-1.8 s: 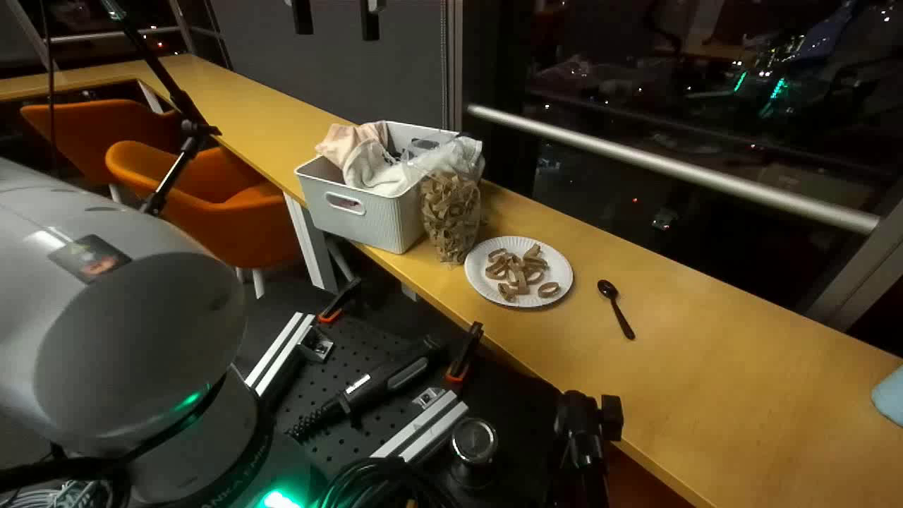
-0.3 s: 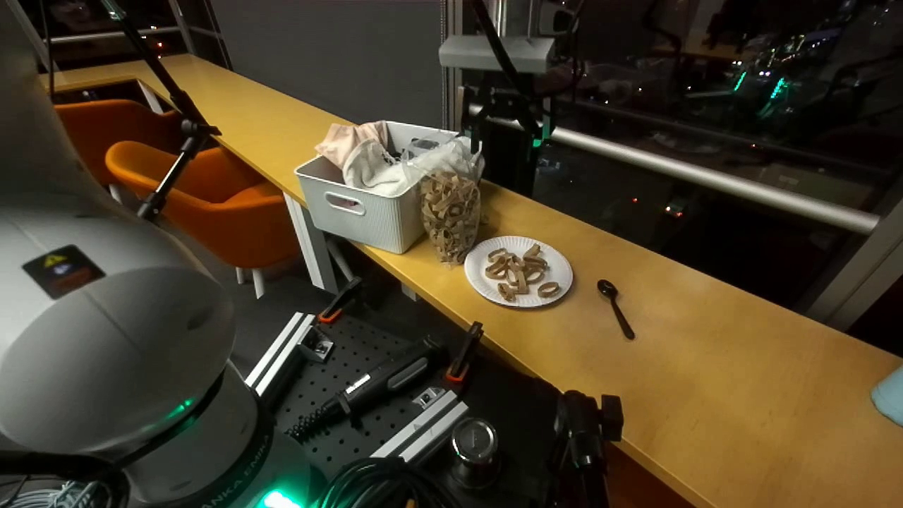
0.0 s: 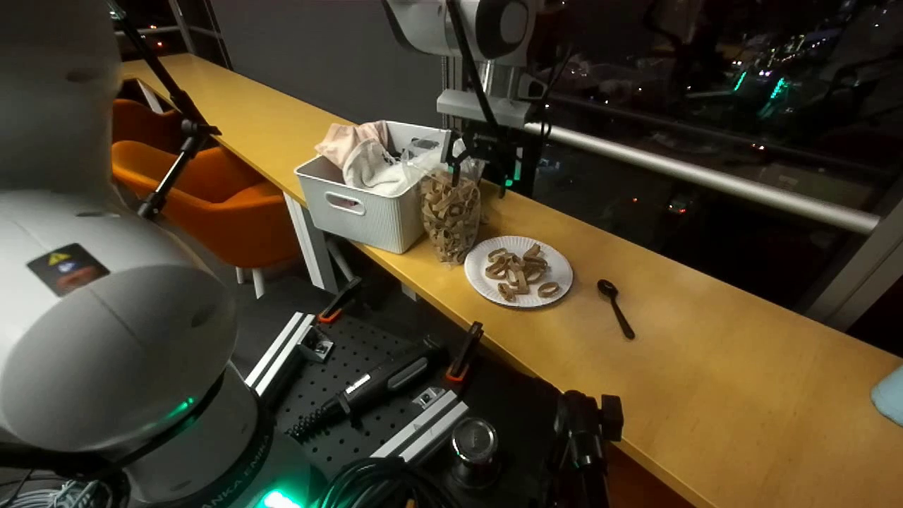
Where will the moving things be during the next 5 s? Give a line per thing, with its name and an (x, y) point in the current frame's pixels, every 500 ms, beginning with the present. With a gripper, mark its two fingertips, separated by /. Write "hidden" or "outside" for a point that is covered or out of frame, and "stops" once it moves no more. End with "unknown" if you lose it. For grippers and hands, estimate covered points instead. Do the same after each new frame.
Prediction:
gripper: (501, 196)/(458, 186) (482, 234)/(442, 221) (504, 260)/(468, 240) (514, 249)/(485, 229) (509, 280)/(487, 259) (516, 286)/(495, 264) (530, 275)/(510, 254) (526, 268)/(507, 249) (517, 287)/(501, 270) (515, 279)/(511, 272) (507, 272)/(506, 271)

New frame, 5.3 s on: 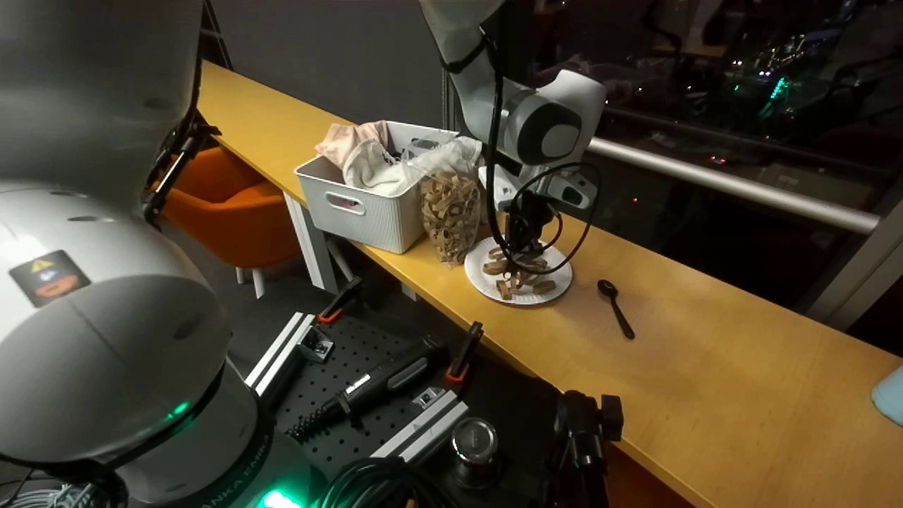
bunch of tan rubber bands: (515, 265) (533, 225) (521, 143) (470, 102) (442, 99) (434, 123) (430, 137) (430, 152) (437, 169) (441, 179) (442, 179)
gripper: (511, 271)/(510, 270) (541, 222)/(540, 221) (528, 140)/(527, 138) (474, 95)/(473, 95) (448, 93)/(447, 92) (437, 122)/(436, 121) (427, 136)/(426, 136) (440, 144)/(439, 143) (444, 145)/(439, 143) (455, 139)/(437, 128) (503, 154)/(480, 136)

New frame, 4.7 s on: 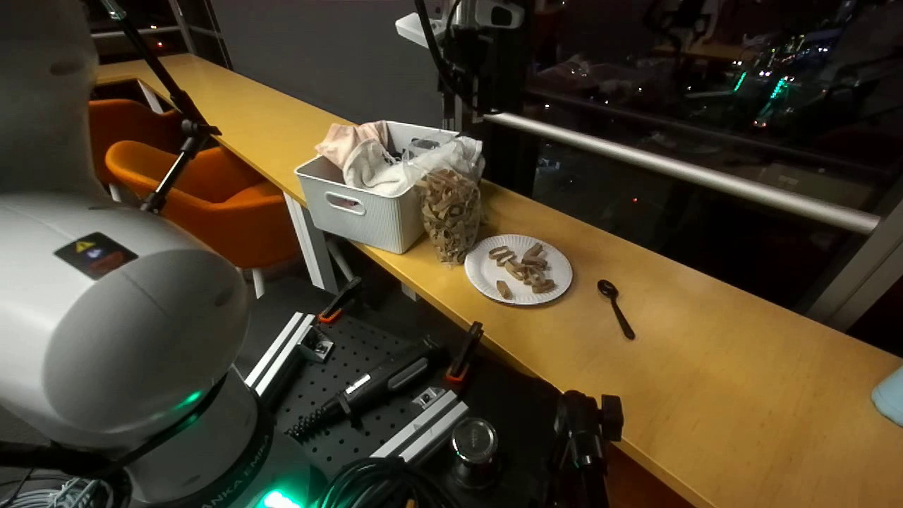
gripper: (473, 134)/(451, 119) (517, 182)/(496, 162) (509, 233)/(493, 211) (517, 253)/(507, 231) (521, 258)/(516, 236) (522, 268)/(519, 246) (534, 269)/(532, 249) (531, 274)/(531, 255) (530, 282)/(531, 264) (536, 275)/(537, 267) (541, 267)/(541, 266)

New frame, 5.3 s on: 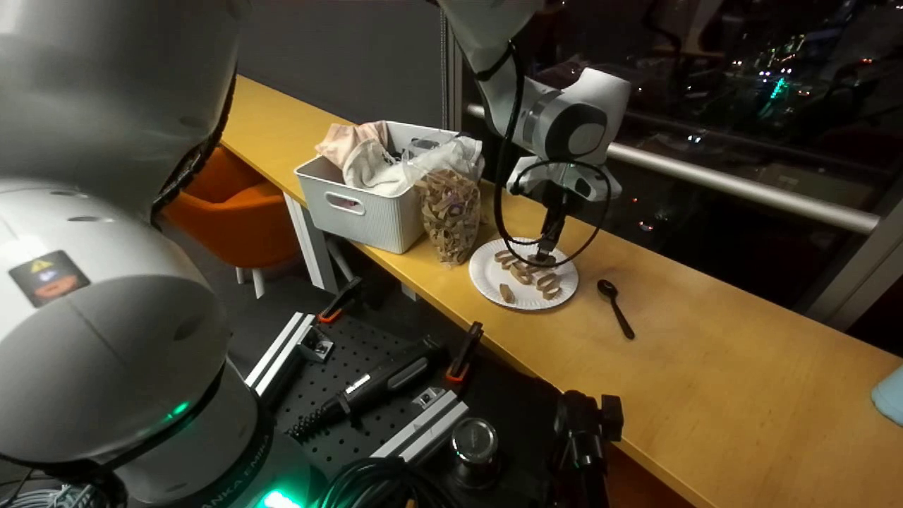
bunch of tan rubber bands: (542, 260) (541, 226) (535, 140) (470, 115) (442, 120) (432, 134) (434, 149) (435, 159) (437, 168) stops
gripper: (541, 260)/(541, 259) (543, 224)/(543, 222) (535, 135)/(534, 134) (468, 101)/(467, 100) (441, 118)/(440, 117) (430, 134)/(429, 133) (438, 145)/(437, 145) (440, 146)/(437, 143) (459, 149)/(445, 134) (502, 190)/(486, 160) (518, 249)/(509, 216)

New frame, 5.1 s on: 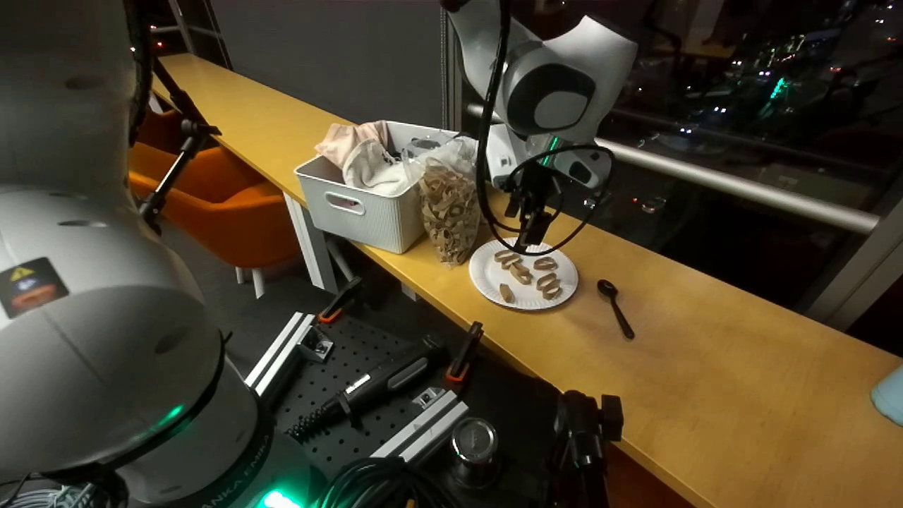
gripper: (519, 250)/(510, 218) (516, 267)/(513, 238) (518, 280)/(518, 253) (519, 267)/(518, 245) (514, 276)/(514, 256) (509, 278)/(515, 259) (502, 280)/(518, 266) (503, 274)/(525, 262) (507, 275)/(532, 261) (512, 282)/(541, 268) (517, 286)/(535, 278)

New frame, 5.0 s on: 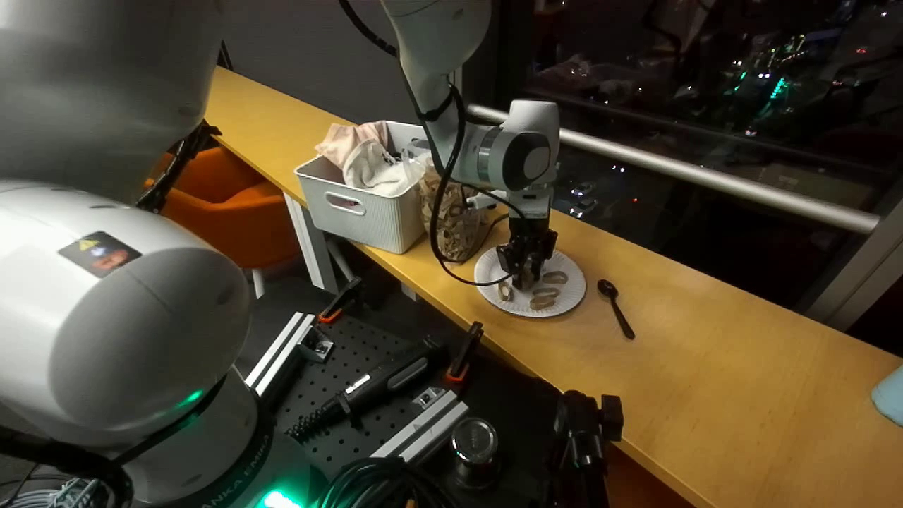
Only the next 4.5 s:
bunch of tan rubber bands: (525, 279) (526, 271) (530, 249) (539, 184) (493, 117) (463, 118) (445, 136) (431, 154) (435, 168) (437, 171)
gripper: (517, 286)/(535, 278) (526, 277)/(527, 276) (531, 256)/(532, 256) (547, 191)/(548, 190) (498, 105)/(499, 104) (473, 124)/(473, 123) (449, 132)/(449, 131) (432, 150)/(434, 146) (437, 137)/(445, 115) (462, 175)/(484, 143)

